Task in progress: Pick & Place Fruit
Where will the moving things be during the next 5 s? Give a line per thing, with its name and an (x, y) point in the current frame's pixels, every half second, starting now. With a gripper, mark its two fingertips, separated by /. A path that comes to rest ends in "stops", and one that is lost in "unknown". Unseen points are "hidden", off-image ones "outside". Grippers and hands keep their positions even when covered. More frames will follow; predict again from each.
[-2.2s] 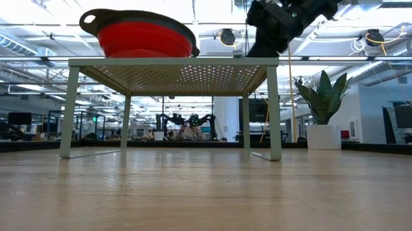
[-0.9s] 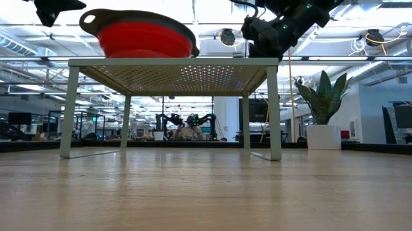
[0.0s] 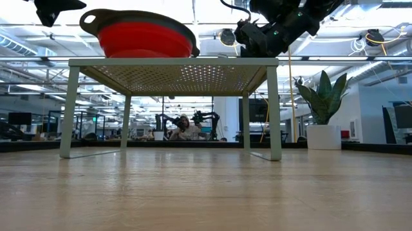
robot's left gripper: (103, 1)/outside outside outside outside outside outside outside outside (102, 5)/outside (100, 7)/outside (99, 10)/outside
robot's right gripper: (232, 78)/(232, 78) (232, 67)/(232, 67) (224, 51)/(224, 51) (219, 47)/(219, 47) (220, 52)/(220, 52) (222, 54)/(222, 54) (229, 52)/(229, 52) (234, 30)/(234, 30) (281, 5)/(281, 5) outside (326, 25)/(326, 25)

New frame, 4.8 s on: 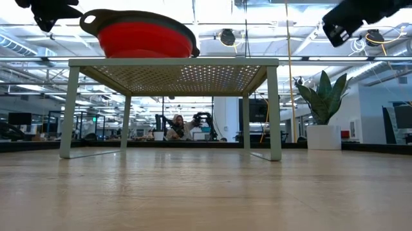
robot's left gripper: (99, 10)/outside (95, 2)/outside outside outside outside outside (49, 14)/(20, 3) (51, 8)/outside stops
robot's right gripper: (322, 18)/(322, 18) (319, 13)/(319, 13) (334, 2)/(334, 2) (341, 2)/(341, 2) (335, 25)/(335, 25) (341, 32)/(341, 32) (342, 44)/(342, 44) (343, 53)/(343, 53) stops

